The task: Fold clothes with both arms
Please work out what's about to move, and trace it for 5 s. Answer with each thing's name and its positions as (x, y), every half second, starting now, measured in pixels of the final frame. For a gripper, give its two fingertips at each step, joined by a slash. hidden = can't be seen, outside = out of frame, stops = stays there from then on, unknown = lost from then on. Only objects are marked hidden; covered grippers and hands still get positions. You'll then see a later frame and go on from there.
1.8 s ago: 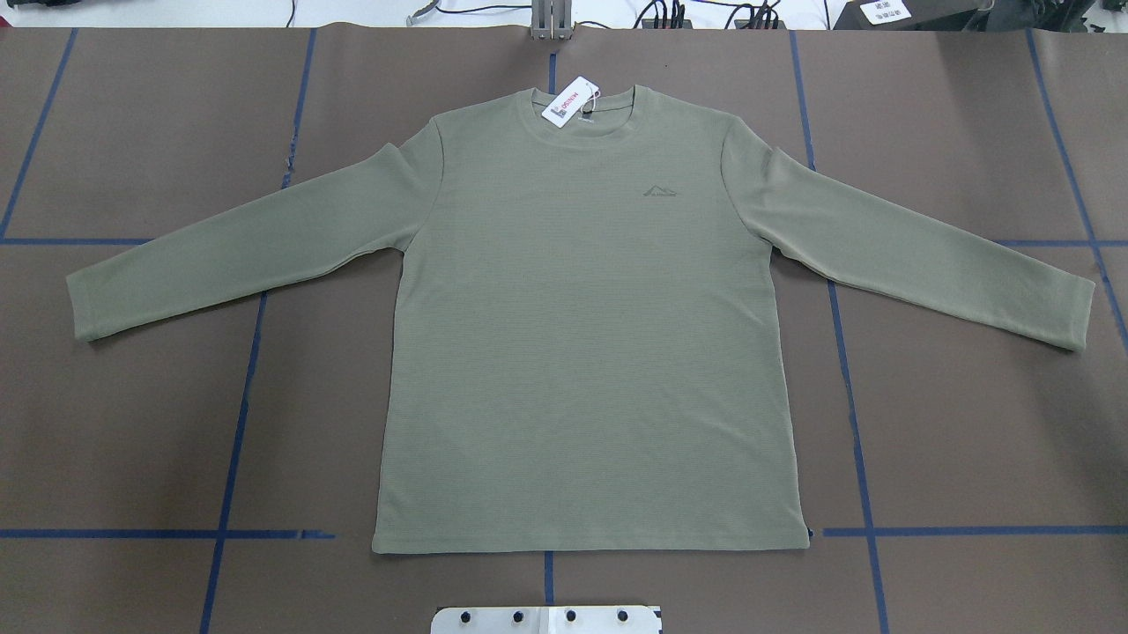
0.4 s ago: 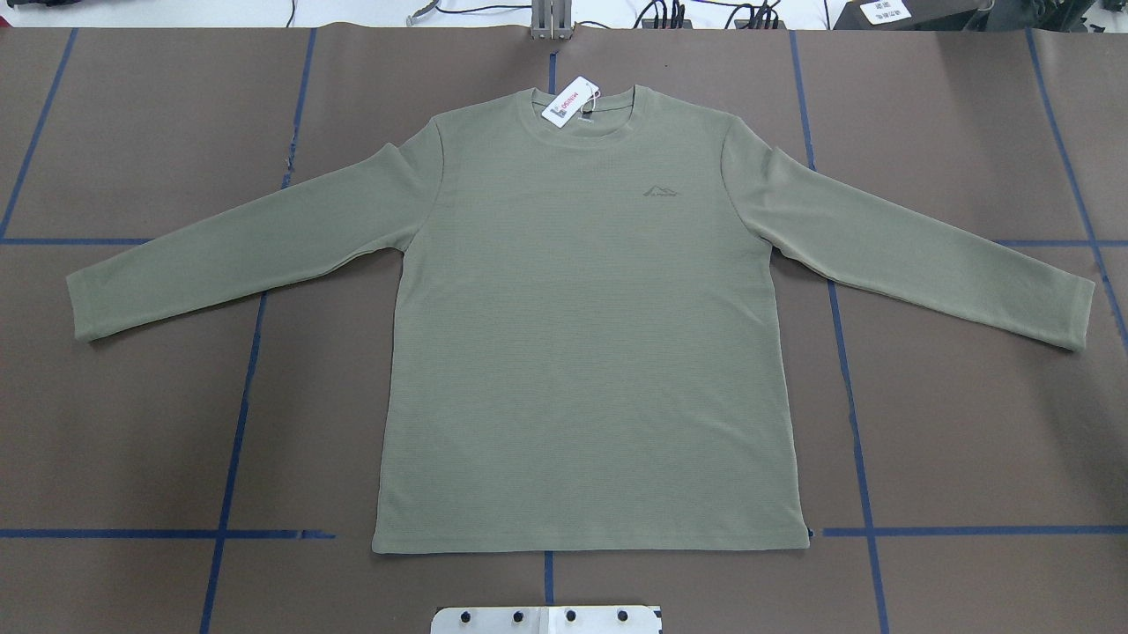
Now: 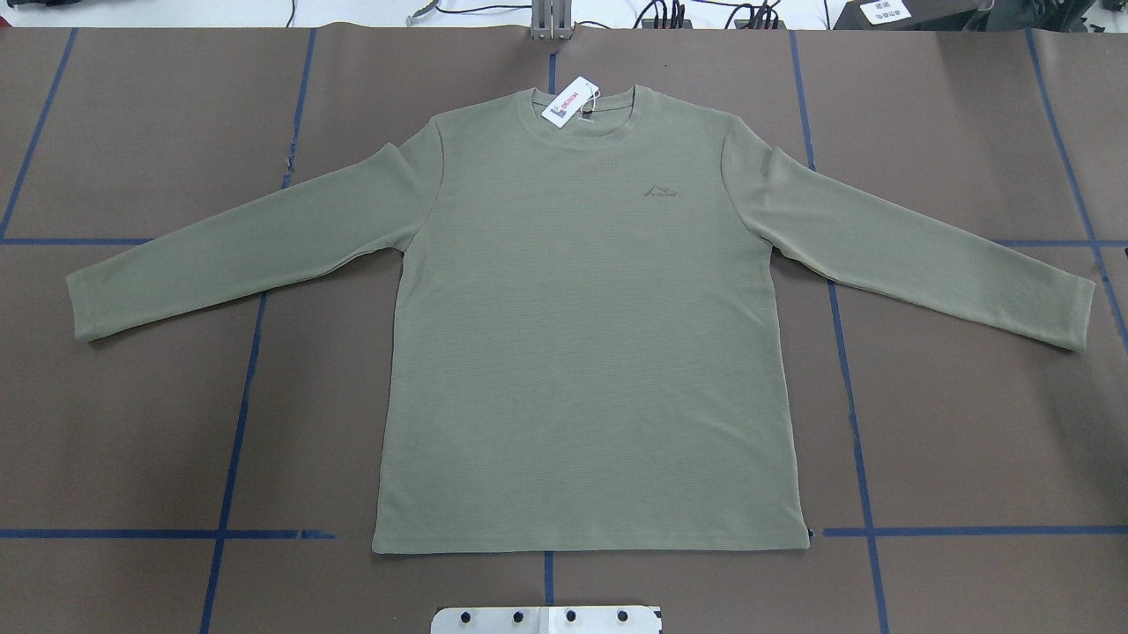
green long-sleeve shirt: (587, 317) (587, 317) (587, 317) (587, 317) (587, 317) (587, 317) (587, 317) (575, 317) (554, 318) (542, 320) (539, 321)
robot's right gripper: (1126, 259)/outside (1084, 255)/outside (1056, 262)/(1107, 272) (1056, 275)/(1102, 284) (1062, 283)/(1102, 291) (1076, 288)/(1081, 289) (1064, 268)/(1066, 268) (966, 237)/(967, 238) (703, 199)/(704, 200) (478, 199)/(480, 200) (399, 222)/(402, 224)

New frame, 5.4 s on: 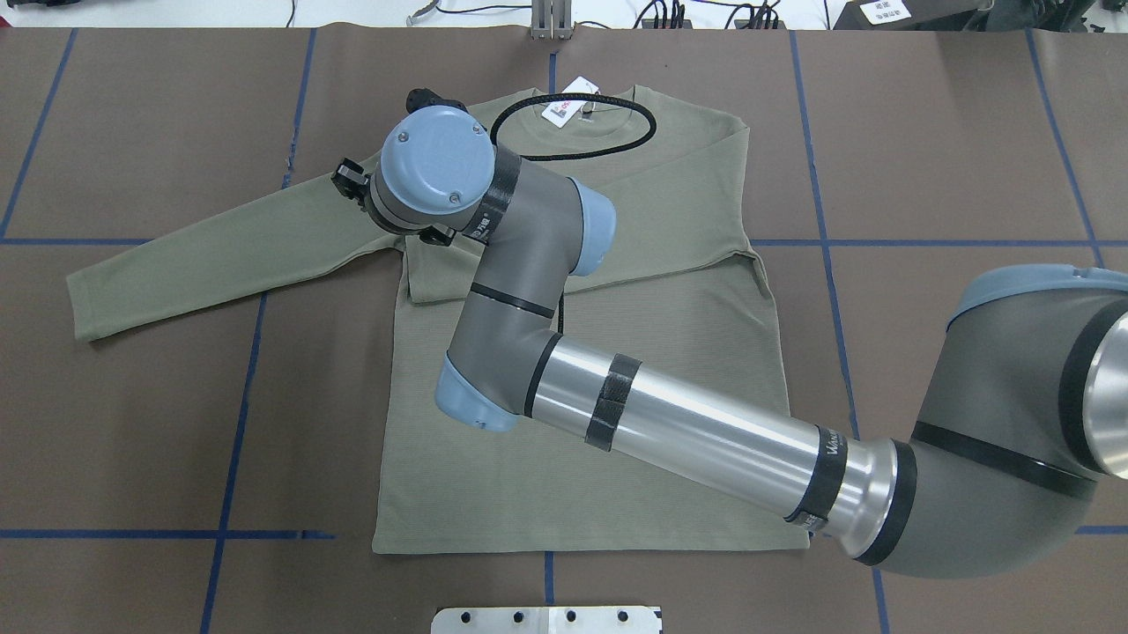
robot's left gripper: outside outside outside/(47, 252) (33, 261)/(86, 262) (46, 274)/(93, 275) (57, 276)/(94, 277) (58, 278)/(93, 278) (60, 280)/(95, 281) (74, 282)/(88, 283) (108, 272)/(110, 272) (248, 196)/(250, 195)
robot's right gripper: (366, 207)/(398, 225) (360, 169)/(427, 210) (569, 139)/(629, 184) (694, 138)/(753, 181) (704, 140)/(763, 183) (705, 141)/(763, 184) (704, 142)/(762, 185) (704, 142)/(763, 185) (704, 141)/(763, 184) (717, 143)/(776, 187) (809, 140)/(869, 177)

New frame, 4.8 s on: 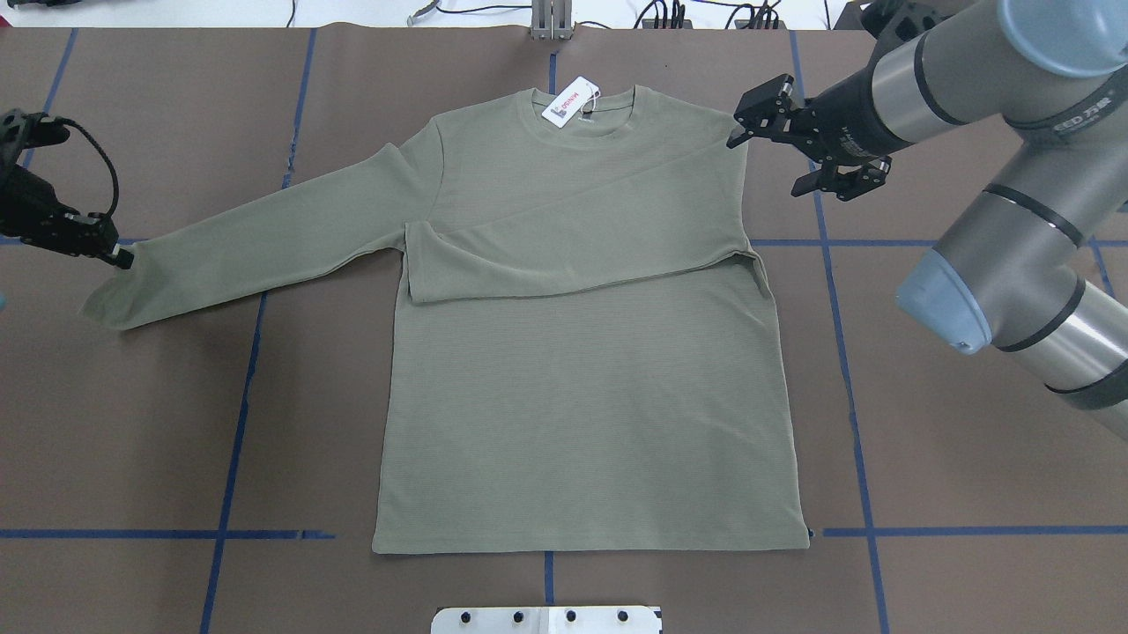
green long-sleeve shirt: (541, 321) (564, 324) (581, 328) stops
robot's left gripper: (176, 228)/(178, 228) (401, 162)/(403, 161) (603, 161)/(605, 160) (702, 209)/(704, 208) (742, 213)/(744, 212) (746, 212)/(781, 198) (663, 213)/(730, 183) (502, 248)/(563, 231) (424, 282)/(482, 268) (411, 290)/(470, 276) (410, 290)/(469, 276)
robot's right gripper: (764, 141)/(823, 183) (887, 141)/(948, 173) (959, 142)/(1021, 170) (991, 149)/(1054, 174) (993, 152)/(1055, 176) (990, 152)/(1052, 176) (919, 184)/(982, 209) (770, 308)/(831, 338) (741, 456)/(802, 490) (757, 513)/(819, 546) (769, 518)/(818, 546)

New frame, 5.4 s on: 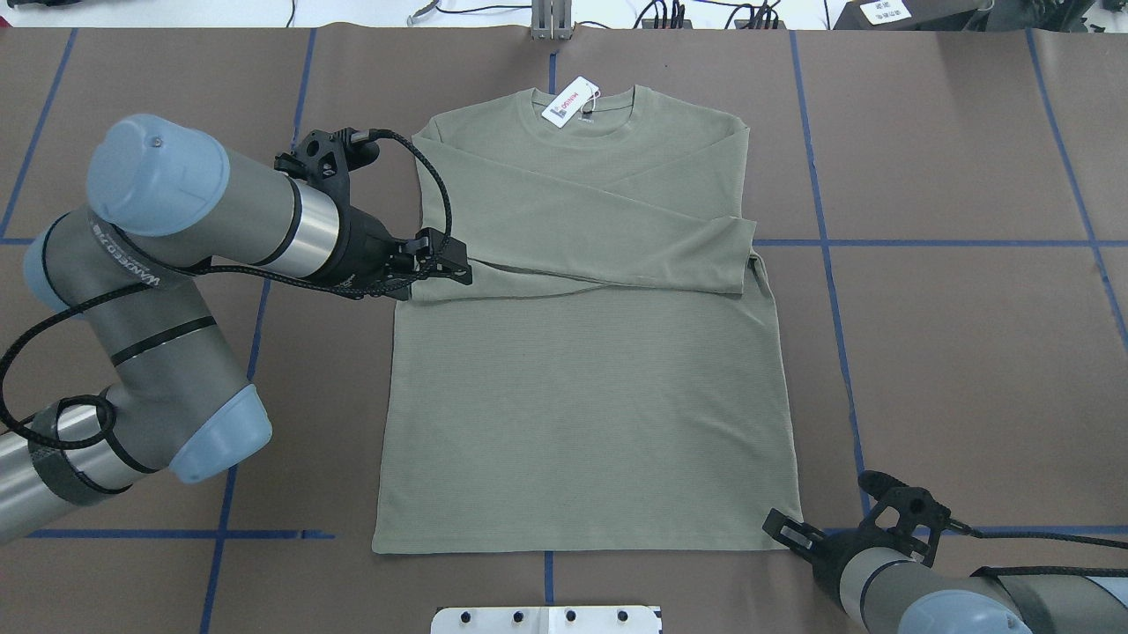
robot's left gripper: (410, 290)/(469, 276) (409, 290)/(468, 275) (410, 290)/(469, 275) (430, 317)/(488, 293) (424, 421)/(483, 396) (377, 510)/(434, 487) (362, 530)/(416, 508) (357, 545)/(407, 527) (368, 549)/(399, 538) (385, 545)/(387, 544) (353, 579)/(355, 578)
robot's right gripper: (774, 521)/(819, 546) (777, 523)/(818, 545) (790, 530)/(806, 539) (793, 539)/(795, 540) (795, 538)/(797, 539) (801, 538)/(803, 539) (802, 538)/(804, 539) (802, 538)/(803, 539) (801, 538)/(802, 539) (798, 540)/(800, 541) (803, 581)/(805, 582)

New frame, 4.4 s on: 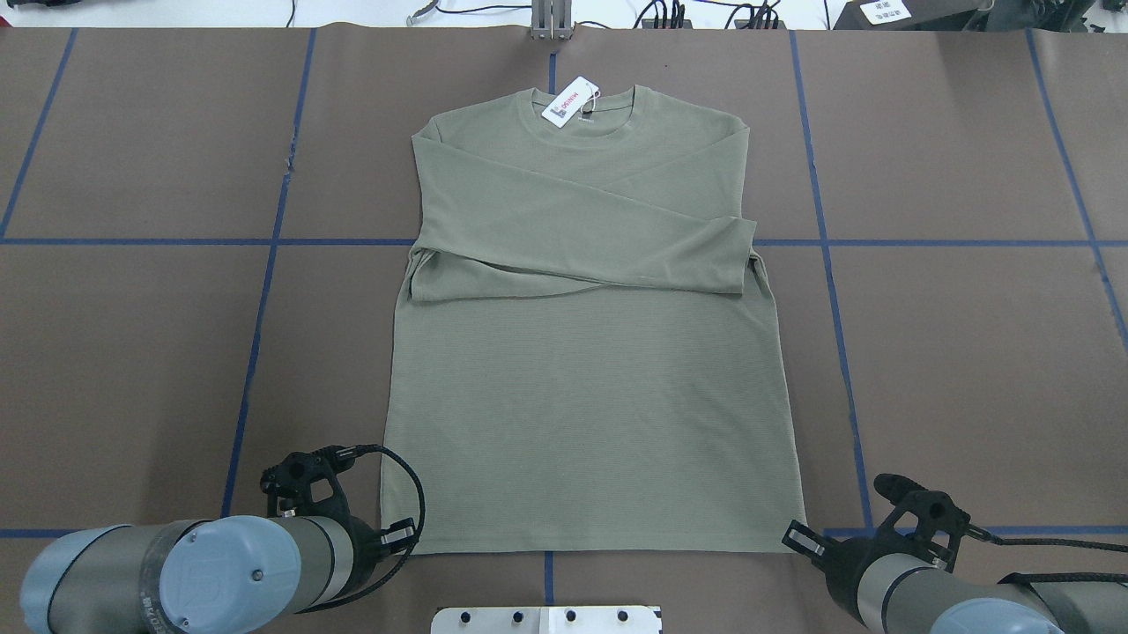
green long-sleeve shirt: (587, 329) (581, 350) (582, 330) (584, 306) (584, 281) (580, 256) (580, 247) stops
robot's left gripper: (387, 545)/(389, 544) (354, 568)/(356, 567) (358, 592)/(360, 591) (395, 425)/(397, 424) (366, 253)/(368, 252) (387, 179)/(388, 178) (395, 166)/(396, 166) (399, 163)/(401, 163) (393, 164)/(414, 155) (393, 160)/(426, 145) (386, 172)/(418, 157)
robot's right gripper: (799, 539)/(801, 540) (795, 566)/(797, 567) (828, 600)/(830, 601) (825, 463)/(827, 464) (781, 285)/(783, 286) (764, 199)/(766, 200) (753, 175)/(755, 175) (751, 164)/(753, 164) (751, 156)/(754, 157) (736, 167)/(783, 178) (738, 259)/(793, 292)

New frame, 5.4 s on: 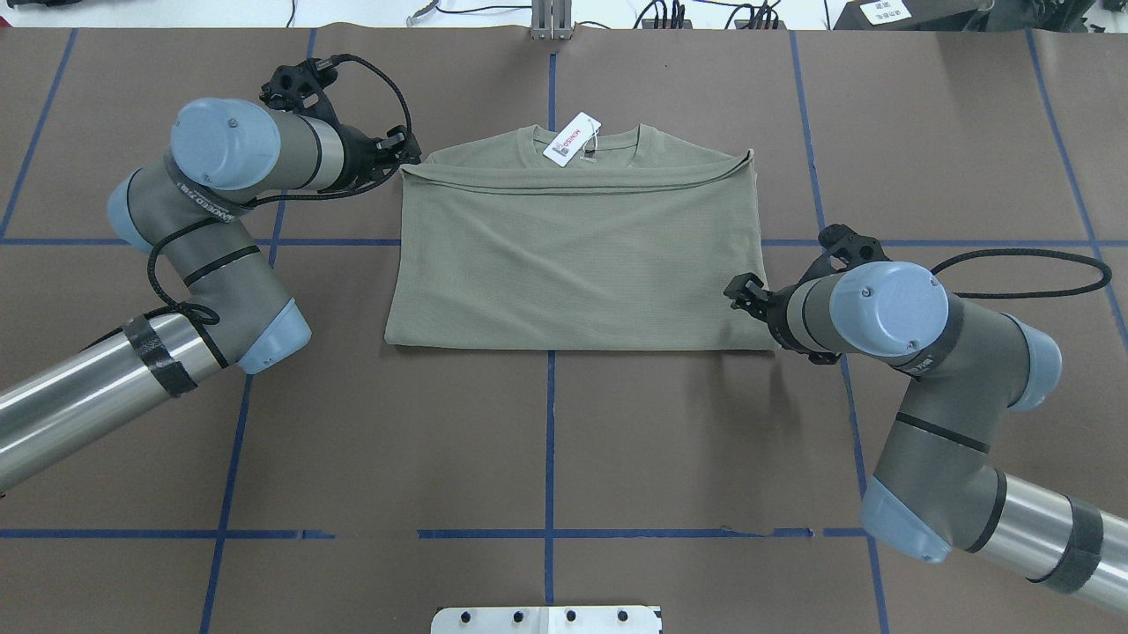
green long-sleeve shirt: (582, 245) (582, 245) (583, 247) (585, 250) (668, 352) (703, 439) (703, 439) (703, 439) (703, 439) (688, 428) (667, 414)
robot's left gripper: (385, 173)/(417, 158) (384, 173)/(416, 158) (377, 178)/(409, 162) (383, 173)/(417, 157) (376, 214)/(414, 192) (410, 276)/(449, 246) (432, 345)/(474, 312) (448, 398)/(489, 371) (462, 395)/(496, 373) (465, 393)/(490, 377) (467, 366)/(469, 365)
robot's right gripper: (735, 303)/(783, 340) (748, 331)/(781, 356) (762, 342)/(764, 344) (793, 371)/(794, 372) (824, 541)/(826, 542) outside (780, 631)/outside (731, 402)/(791, 448) (721, 333)/(779, 375) stops

